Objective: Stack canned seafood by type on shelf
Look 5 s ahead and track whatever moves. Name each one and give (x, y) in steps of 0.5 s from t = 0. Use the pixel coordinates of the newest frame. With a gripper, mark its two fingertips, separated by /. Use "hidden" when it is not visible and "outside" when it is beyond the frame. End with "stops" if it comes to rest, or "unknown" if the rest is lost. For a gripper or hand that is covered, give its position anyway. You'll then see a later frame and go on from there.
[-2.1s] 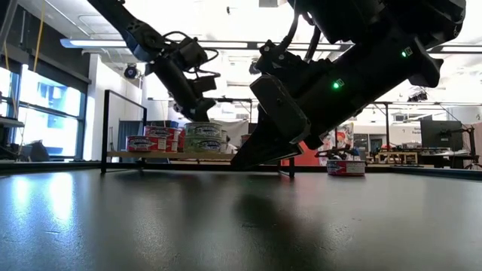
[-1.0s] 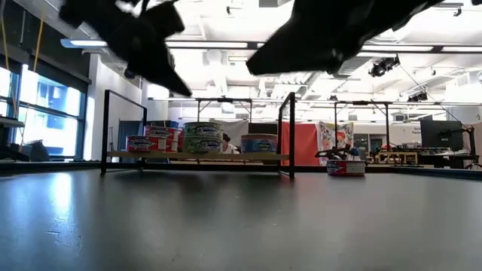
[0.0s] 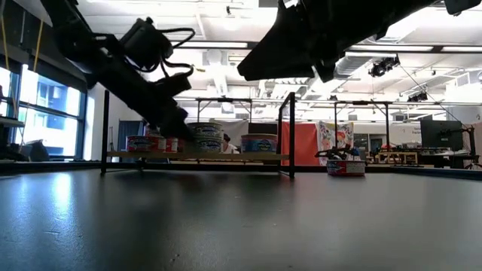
blue salmon can: hidden hidden hidden hidden (325, 173) (325, 173) (325, 173) (304, 172) (283, 170) (262, 169) (226, 169)
left gripper: (193, 142)/(196, 139) (191, 123)/(194, 120) (194, 131)/(197, 128) (195, 134)/(198, 129) (192, 128)/(195, 123) (193, 120)/(197, 116) (195, 117)/(199, 113) (196, 118)/(199, 114) (196, 119)/(200, 114) (197, 120)/(200, 115) (174, 88)/(190, 84)
right gripper: (245, 81)/(237, 69) outside outside outside (454, 169)/(438, 165) (420, 204)/(412, 199) (450, 193)/(435, 187) (399, 179)/(387, 172) (347, 164)/(339, 158) (295, 150)/(291, 143) (270, 183)/(265, 175)

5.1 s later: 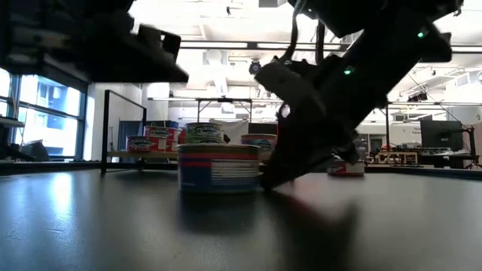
blue salmon can: (219, 169) (213, 169) (219, 166) (231, 128) (255, 77) (258, 97) (257, 126) stops
left gripper: (169, 81)/(188, 78) (163, 137)/(187, 124) (189, 158)/(203, 143) (221, 108)/(224, 102) (255, 62)/(258, 57) (263, 82)/(266, 78) (262, 112)/(266, 109) (260, 125)/(269, 121) (260, 122)/(268, 119) (248, 92)/(251, 89) (192, 81)/(195, 78)
right gripper: (265, 190)/(260, 181) (255, 167)/(250, 160) (266, 139)/(261, 131) (311, 103)/(305, 96) (325, 107)/(320, 100) (310, 94)/(305, 87) (307, 94)/(302, 88) (307, 93)/(303, 87) (308, 93)/(303, 87) (318, 95)/(313, 88) (345, 93)/(340, 86)

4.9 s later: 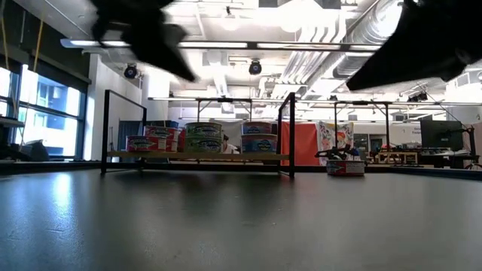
blue salmon can: hidden hidden hidden hidden (137, 166) (146, 164) (162, 160) (178, 155) (185, 164) (185, 167) (197, 168)
left gripper: (192, 81)/(195, 78) outside outside outside (93, 132)/(104, 120) (134, 160)/(149, 142) (150, 145)/(161, 131) (165, 129)/(172, 120) (179, 118)/(185, 112) (159, 146)/(172, 136) (168, 157)/(179, 145)
right gripper: (351, 90)/(346, 84) (322, 103)/(317, 96) (294, 116)/(289, 109) (291, 117)/(286, 111) (286, 118)/(281, 112) (283, 118)/(279, 111) (289, 117)/(284, 110) (294, 115)/(290, 108) (252, 121)/(249, 106) (218, 138)/(223, 116) (217, 150)/(213, 117)

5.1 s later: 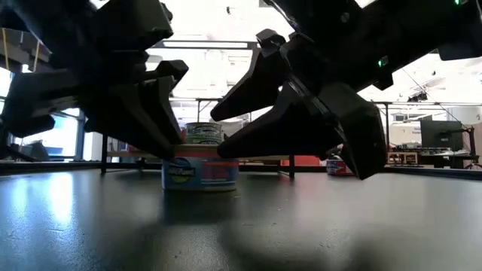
blue salmon can: (200, 168) (210, 162) (215, 140) (211, 133) (226, 96) (242, 99) (256, 112) (259, 119) (259, 121) (259, 123) (260, 126)
left gripper: (172, 158)/(182, 146) (196, 142)/(201, 134) (209, 104)/(215, 97) (202, 90)/(207, 84) (144, 112)/(151, 107) (110, 108)/(117, 101) (105, 104)/(111, 98) (104, 102)/(109, 96) stops
right gripper: (218, 152)/(212, 116) (231, 163)/(223, 126) (227, 162)/(235, 109) (215, 140)/(232, 105) (223, 95)/(235, 71) (240, 102)/(246, 84) (255, 116)/(257, 99) (259, 123)/(260, 106) (256, 117)/(257, 102) (252, 101)/(251, 92) (247, 84)/(244, 82)

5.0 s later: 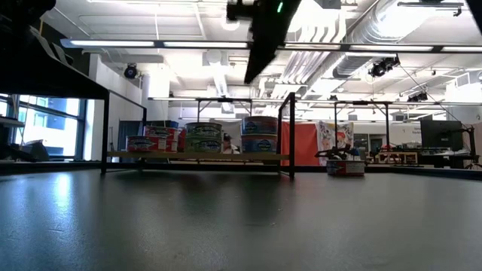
red tuna can: (346, 168) (346, 168) (346, 168) (306, 170) (267, 172) (160, 170) (153, 170) (153, 170) (152, 159) (147, 131) (142, 102)
left gripper: (104, 99)/(109, 93) (111, 101)/(116, 94) (117, 102)/(122, 95) (119, 89)/(124, 82) (120, 77)/(126, 69) (93, 49)/(99, 40) (101, 96)/(116, 90) (119, 142)/(132, 133) (136, 157)/(142, 145) (141, 128)/(146, 119) (147, 99)/(151, 94)
right gripper: (247, 84)/(244, 82) (293, 120)/(288, 117) (339, 157)/(331, 151) (301, 158)/(294, 152) (264, 160)/(257, 153) (153, 143)/(148, 137) (200, 173)/(194, 166) (215, 183)/(210, 175) (211, 178)/(206, 171) (211, 174)/(205, 167) (210, 170)/(205, 163)

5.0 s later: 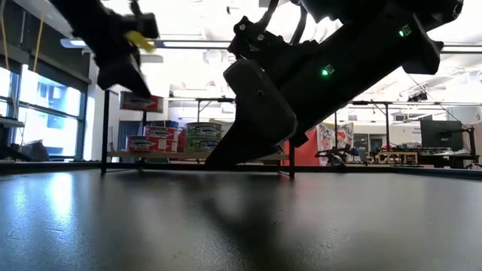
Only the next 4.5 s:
red tuna can: (142, 102) (148, 121) (151, 126) (149, 127) stops
left gripper: (147, 99)/(151, 94) (156, 117)/(160, 114) (157, 121)/(162, 118) (155, 120)/(159, 118) (152, 110)/(156, 108) (143, 80)/(147, 77) (123, 70)/(127, 65) (107, 58)/(111, 53) stops
right gripper: (210, 170)/(205, 163) (210, 169)/(205, 162) (210, 169)/(205, 162) (216, 170)/(211, 163) (244, 162)/(239, 156) (345, 120)/(340, 114) (397, 85)/(392, 78) (410, 64)/(404, 58) (407, 60)/(402, 54) (405, 56)/(399, 50)

